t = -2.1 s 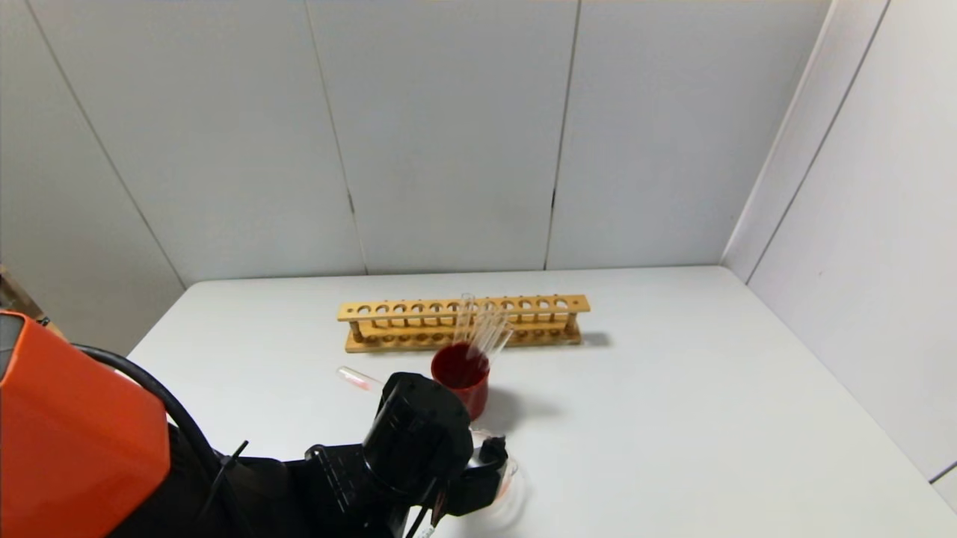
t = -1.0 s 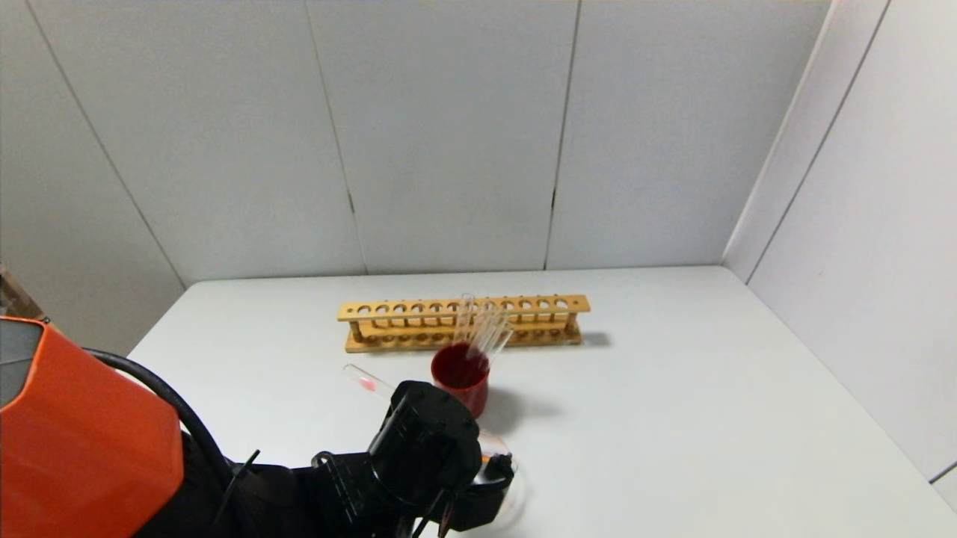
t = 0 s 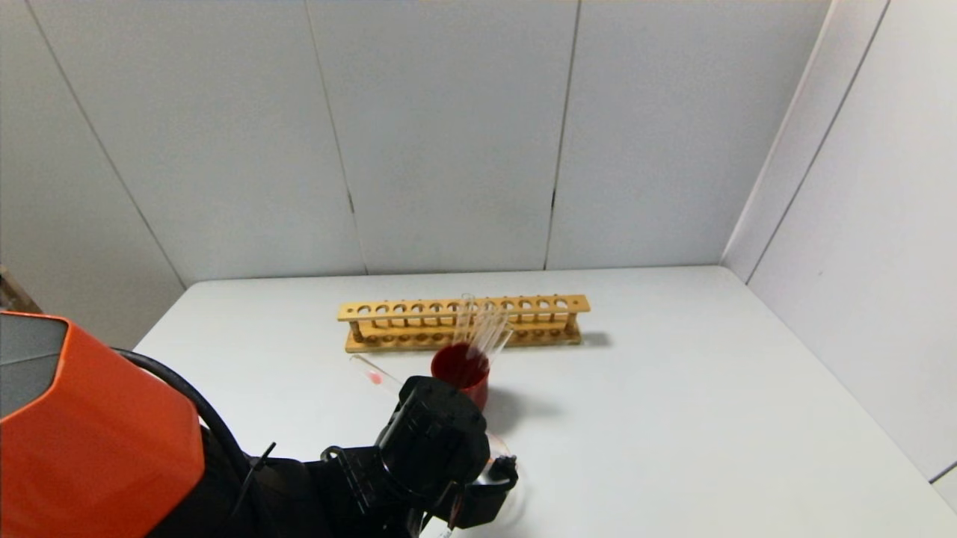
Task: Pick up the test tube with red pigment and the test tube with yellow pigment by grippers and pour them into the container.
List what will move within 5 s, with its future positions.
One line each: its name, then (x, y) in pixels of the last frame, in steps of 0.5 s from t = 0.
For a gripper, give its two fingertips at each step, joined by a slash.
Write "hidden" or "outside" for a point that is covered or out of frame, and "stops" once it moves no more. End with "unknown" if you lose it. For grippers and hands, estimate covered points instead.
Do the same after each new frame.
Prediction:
robot's left gripper: (426, 402)/(421, 412) (426, 402)/(420, 412) (425, 399)/(419, 409) (425, 392)/(418, 401) (426, 394)/(418, 403) (428, 394)/(421, 402) (428, 393)/(420, 402) (450, 329)/(447, 339) (429, 228)/(435, 239) (403, 220)/(415, 227) (434, 254)/(447, 255)

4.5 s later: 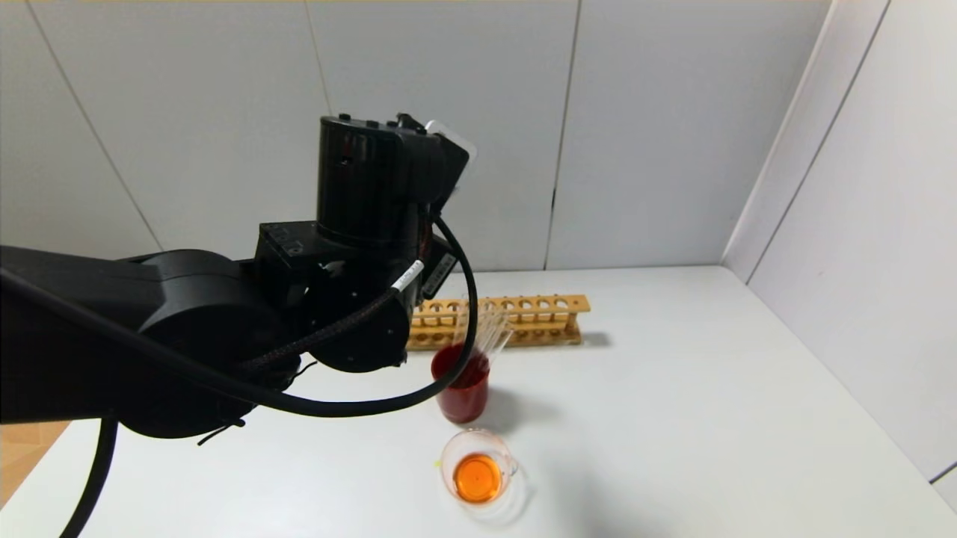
clear test tube with red pigment: hidden hidden (441, 289) (442, 310) hidden hidden hidden (438, 350) stops
robot's left gripper: (404, 225)/(417, 231) (435, 256)/(448, 258) (441, 288)/(453, 289) (440, 305)/(451, 306) (445, 317)/(455, 318) (443, 326)/(460, 328) (416, 305)/(477, 315) (269, 195)/(370, 211) outside outside outside

